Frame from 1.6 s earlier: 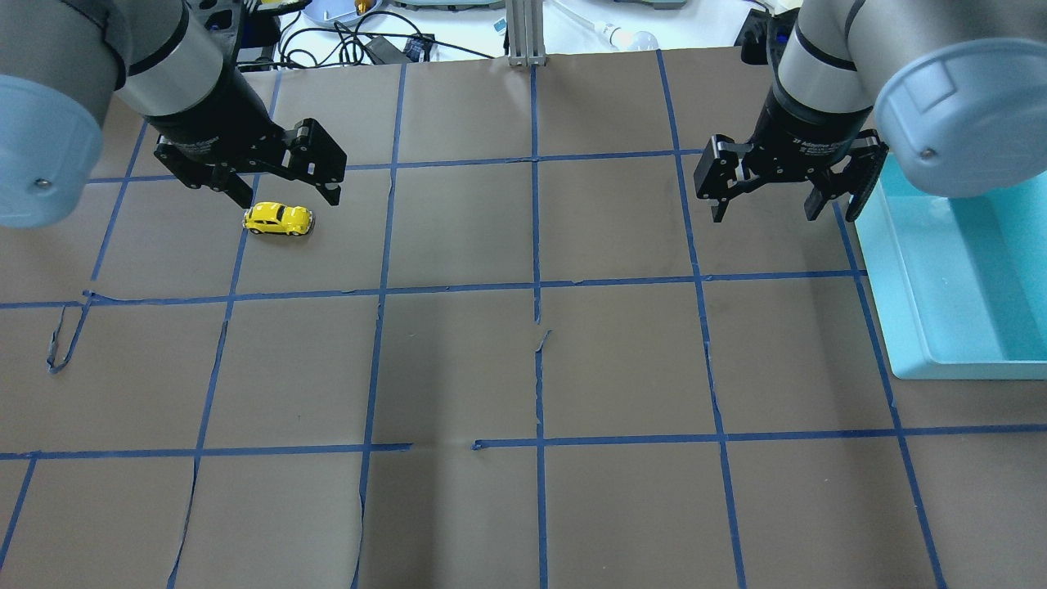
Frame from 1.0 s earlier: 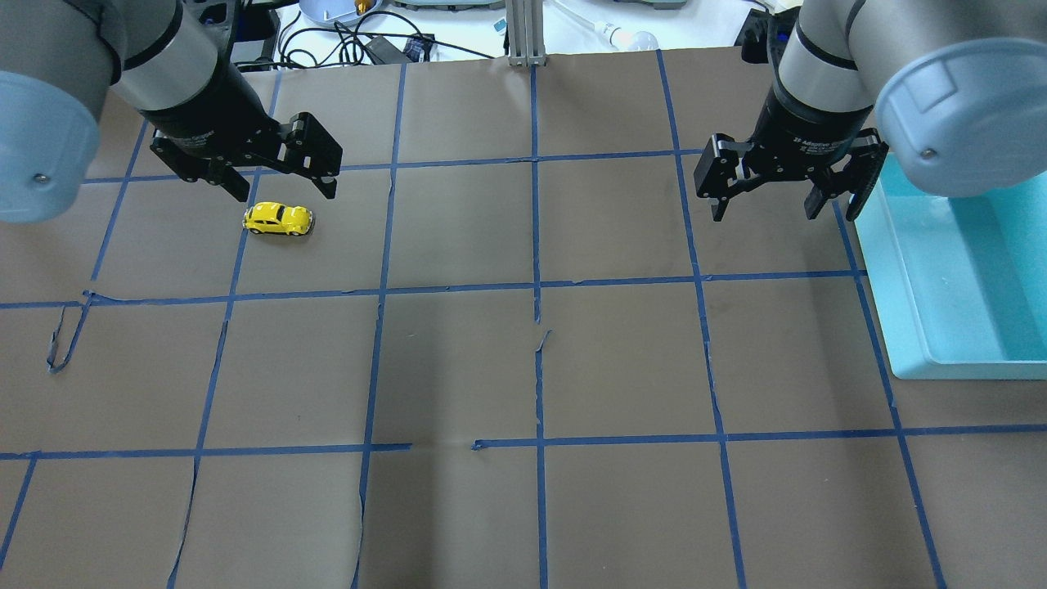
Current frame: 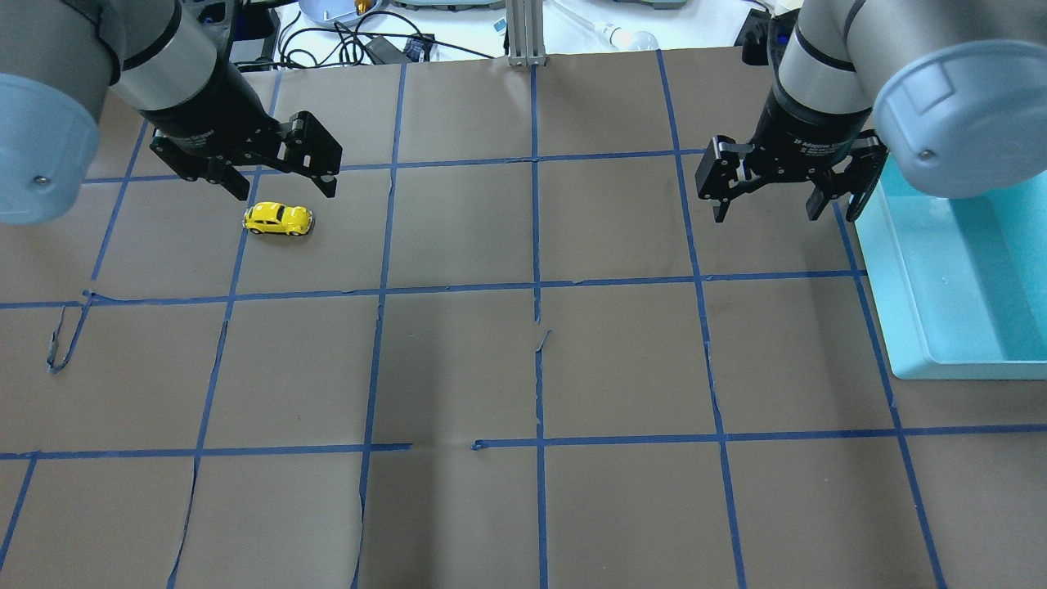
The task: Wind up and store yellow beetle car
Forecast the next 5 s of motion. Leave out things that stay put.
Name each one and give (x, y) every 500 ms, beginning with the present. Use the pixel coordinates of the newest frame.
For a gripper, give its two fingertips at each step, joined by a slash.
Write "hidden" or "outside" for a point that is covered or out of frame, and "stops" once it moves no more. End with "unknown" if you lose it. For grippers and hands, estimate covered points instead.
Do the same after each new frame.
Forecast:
robot's left gripper: (252, 194)/(330, 191) (251, 194)/(330, 191) (252, 195)/(330, 191) (252, 194)/(330, 191) (242, 181)/(314, 192) (242, 171)/(295, 200) (245, 179)/(259, 226) (277, 188)/(266, 236) stops

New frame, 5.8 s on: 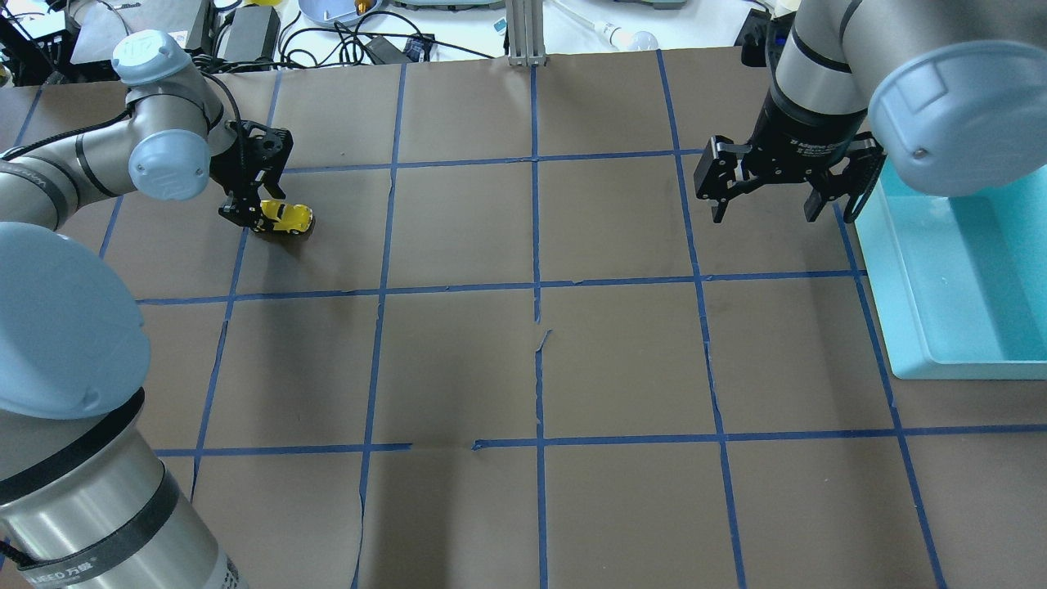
yellow beetle toy car: (280, 218) (279, 218) (278, 218) (279, 219) (273, 220) (259, 222) (249, 224) (244, 226) (234, 227) (224, 228) (216, 229)
robot's left gripper: (281, 199)/(270, 227) (279, 206)/(269, 229) (276, 206)/(269, 227) (276, 208)/(270, 228) (275, 210)/(269, 230) (257, 214)/(252, 234) (248, 216)/(242, 236) (244, 216)/(238, 236) (234, 218)/(228, 238) (223, 218)/(216, 238) (214, 220)/(207, 240)

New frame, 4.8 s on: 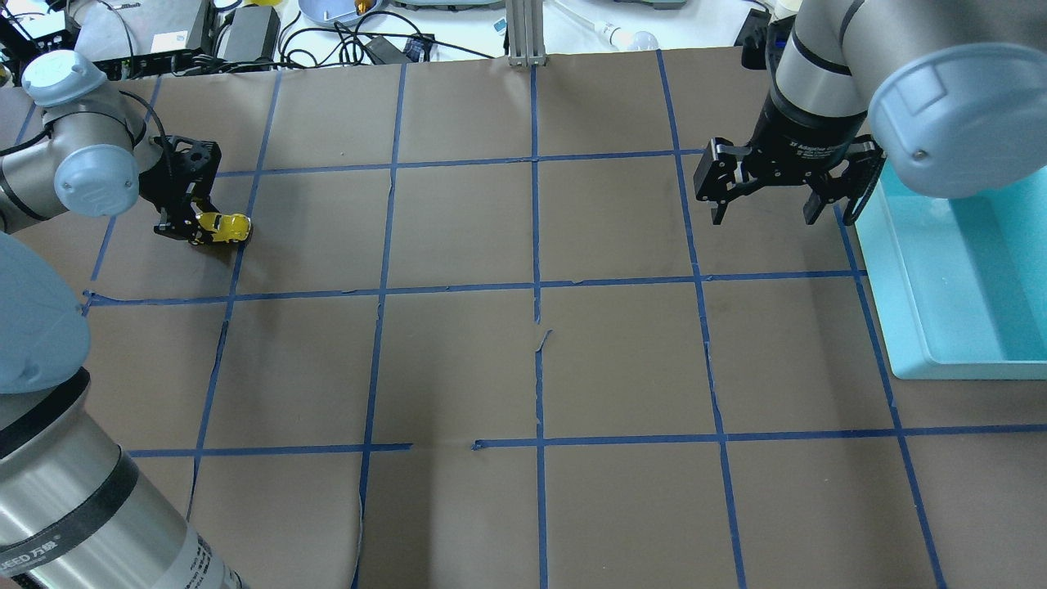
yellow beetle toy car: (218, 229) (214, 229) (235, 229) (348, 222) (486, 214) (629, 206) (712, 201) (721, 201) stops
robot's left gripper: (216, 219)/(209, 240) (213, 220)/(207, 241) (212, 214)/(203, 244) (211, 204)/(198, 247) (211, 204)/(198, 247) (209, 201)/(197, 244) (212, 182)/(211, 227) (203, 162)/(226, 204) (223, 148)/(286, 171) (234, 189)/(312, 197) (233, 202)/(315, 199)
robot's right gripper: (720, 217)/(805, 216) (718, 217)/(803, 217) (720, 217)/(805, 216) (720, 217)/(805, 216) (722, 217)/(807, 216) (723, 208)/(807, 208) (722, 179)/(805, 176) (714, 186)/(781, 163) (701, 189)/(745, 150) (706, 201)/(733, 155) (728, 205)/(744, 158)

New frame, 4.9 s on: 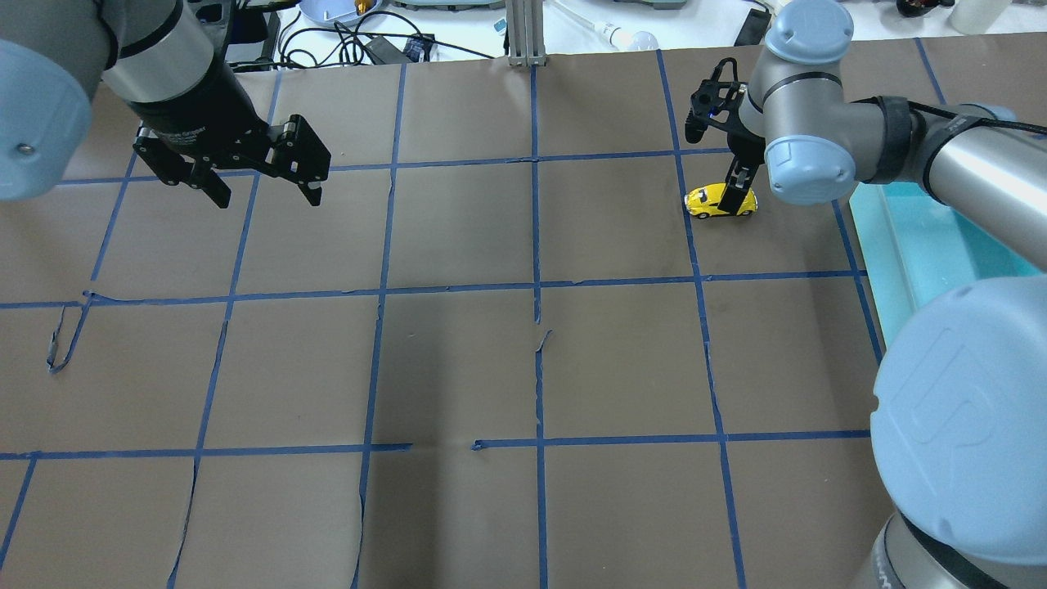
yellow beetle toy car: (721, 201) (721, 201) (721, 202) (717, 206) (777, 173) (838, 140) (933, 143) (948, 198) (961, 253) (954, 278) (947, 288)
robot's right gripper: (727, 204)/(745, 157) (726, 216)/(738, 169) (721, 222)/(729, 179) (720, 215)/(724, 192) (736, 178)/(741, 154) (816, 138)/(821, 112) (938, 153)/(936, 126) (990, 230)/(981, 204) (978, 275)/(968, 251) (971, 292)/(957, 255) (1004, 261)/(993, 208)

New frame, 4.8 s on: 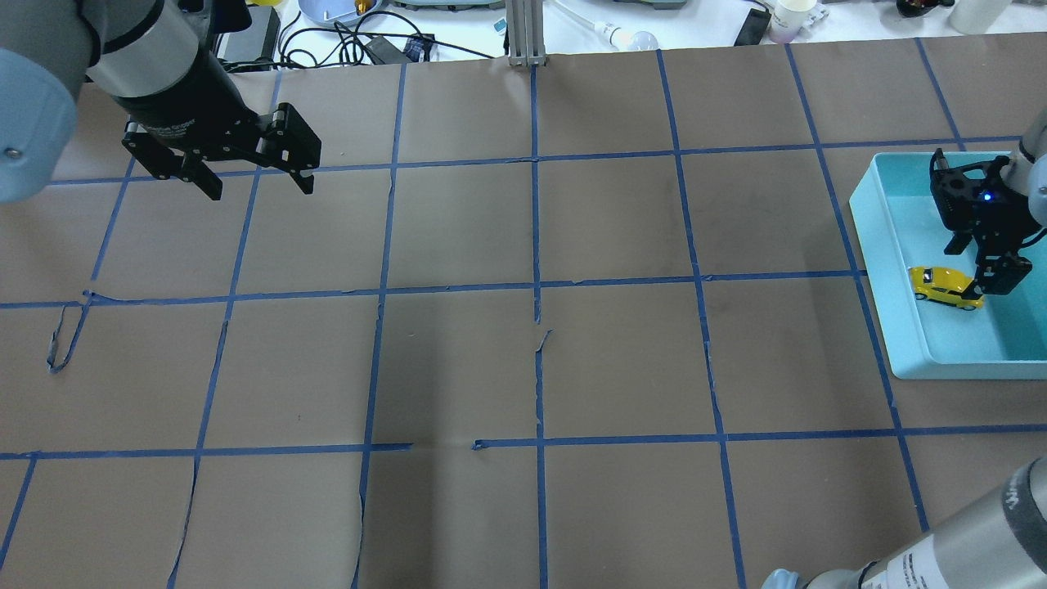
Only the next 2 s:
robot's right gripper: (986, 281)/(970, 231) (1017, 235)/(1031, 178) (916, 206)/(983, 177) (779, 183)/(862, 177) (727, 186)/(811, 180)

